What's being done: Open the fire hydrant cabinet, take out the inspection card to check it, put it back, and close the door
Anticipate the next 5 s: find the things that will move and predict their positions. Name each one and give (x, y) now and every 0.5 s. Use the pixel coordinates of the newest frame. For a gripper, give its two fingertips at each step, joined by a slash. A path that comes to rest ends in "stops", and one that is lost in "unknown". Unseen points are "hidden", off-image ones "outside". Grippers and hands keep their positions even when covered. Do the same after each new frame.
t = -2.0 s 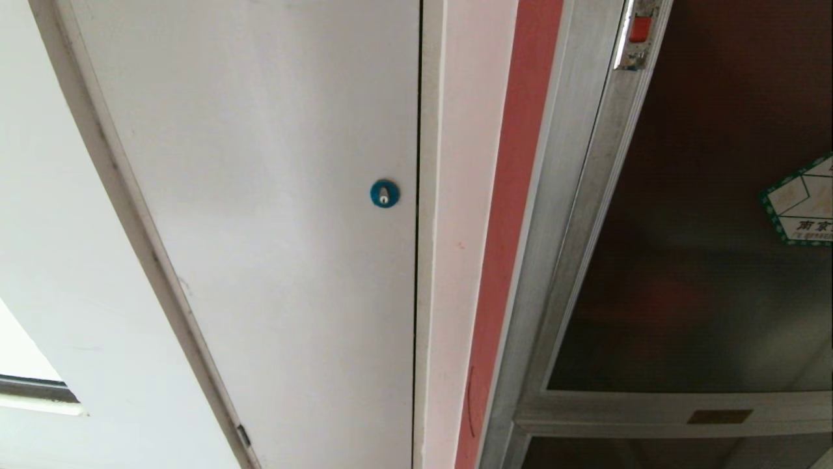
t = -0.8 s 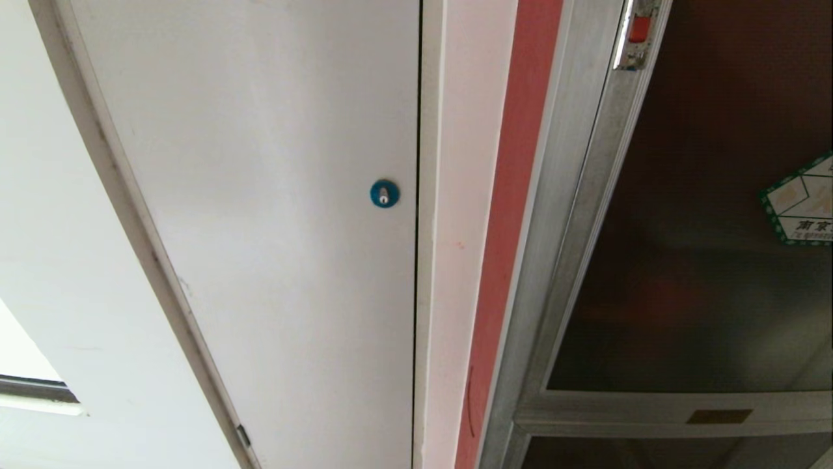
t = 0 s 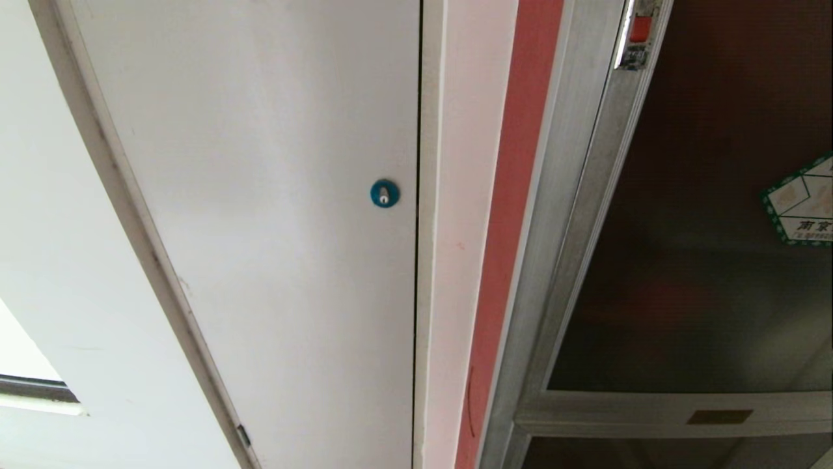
right gripper: outside (716, 107)/(718, 94) (651, 43)/(653, 33) (628, 39)/(630, 29) (631, 36)/(633, 25) (640, 67)/(642, 56) (670, 45)/(674, 30) (664, 28)/(671, 15) (631, 13)/(641, 3) (603, 4)/(618, 0) (623, 0)/(637, 0)

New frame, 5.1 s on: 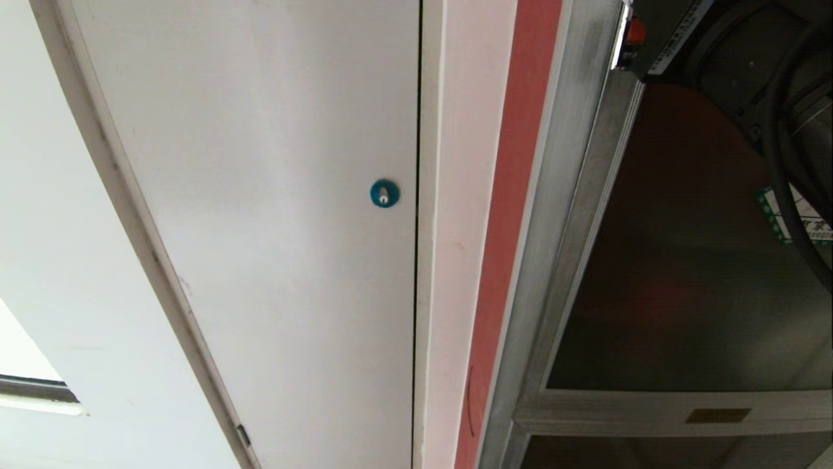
metal-framed glass cabinet door: (713, 219) (713, 219) (713, 219) (713, 219) (713, 219) (713, 219) (713, 219) (713, 219) (713, 219) (716, 226) (720, 238)
right gripper: (626, 0)/(640, 0) (631, 1)/(641, 0) (650, 1)/(660, 0) (720, 8)/(731, 1) (686, 21)/(699, 8) (616, 5)/(631, 1) (608, 5)/(623, 0) (619, 5)/(631, 0) (631, 4)/(640, 0) (652, 0)/(663, 0) (683, 0)/(694, 0)

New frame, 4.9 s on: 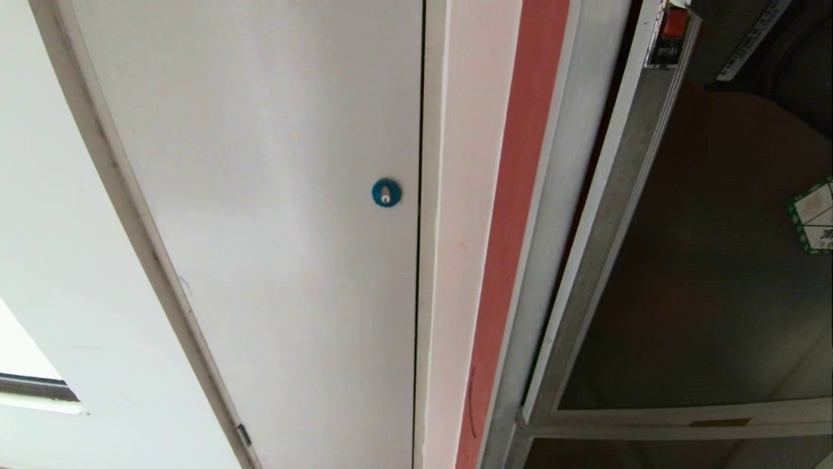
metal-framed glass cabinet door: (718, 234) (723, 247) (727, 253) stops
right gripper: (672, 0)/(683, 0) (713, 0)/(725, 0) (735, 0)/(748, 0) (751, 10)/(765, 8) (788, 41)/(798, 30) (812, 61)/(820, 46) outside outside outside outside outside

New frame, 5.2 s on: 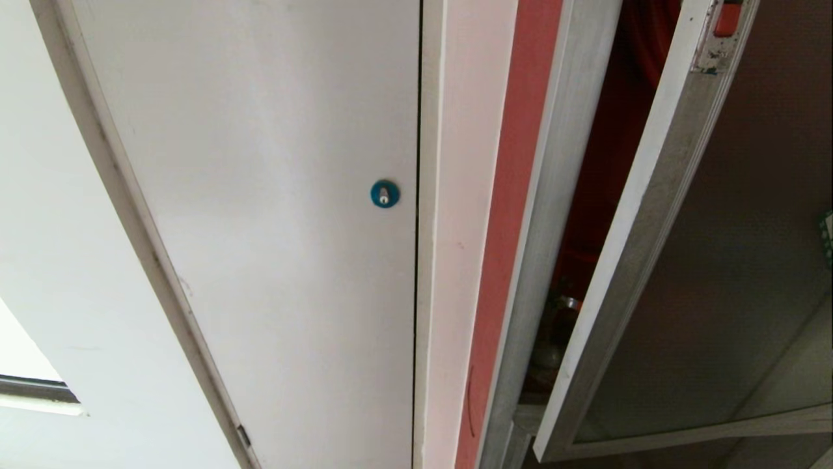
left gripper: outside outside outside outside outside outside (108, 384)/(112, 393) (215, 323)/(218, 332) (347, 270)/(350, 279) (474, 249)/(476, 256) (560, 240)/(563, 245)

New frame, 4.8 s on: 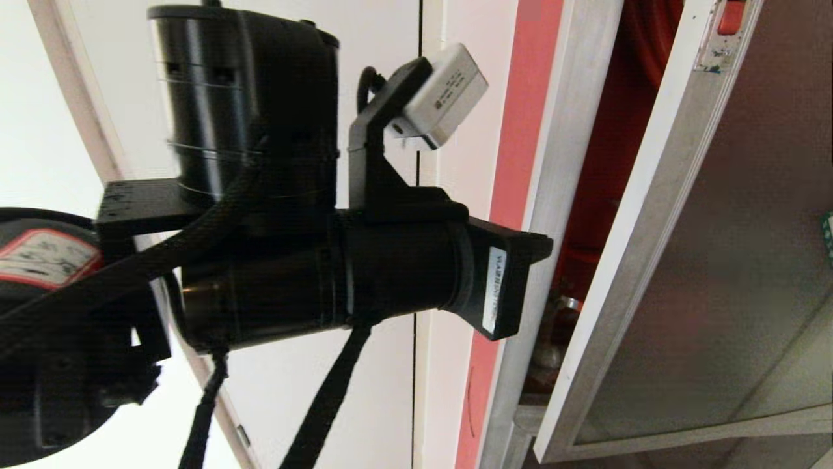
metal-framed glass cabinet door: (726, 253) (726, 253) (727, 254) (731, 264) (753, 304) (769, 391) hidden hidden hidden hidden hidden
left gripper: (548, 242)/(551, 249) (578, 235)/(582, 240) (603, 223)/(607, 228) (631, 220)/(636, 225) (710, 240)/(716, 246) (795, 272)/(797, 279) outside outside (644, 242)/(649, 249) (431, 229)/(434, 234) (217, 202)/(220, 208)

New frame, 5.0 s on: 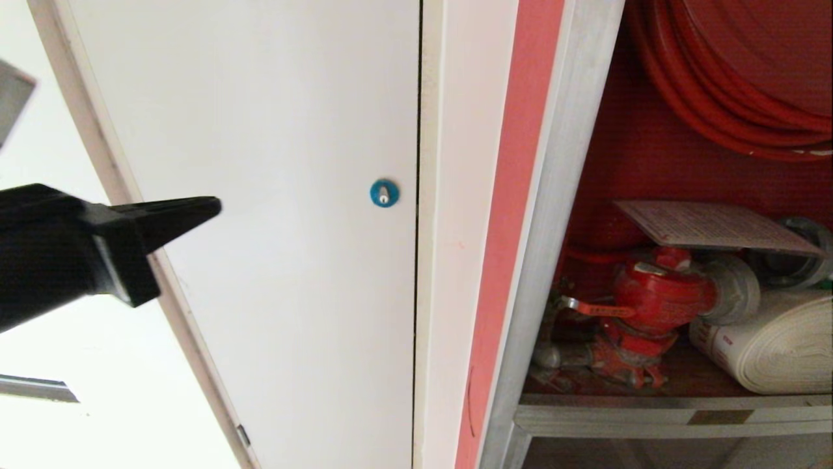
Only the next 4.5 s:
metal-framed glass cabinet door: hidden hidden hidden hidden hidden hidden hidden hidden (789, 419) (747, 281)

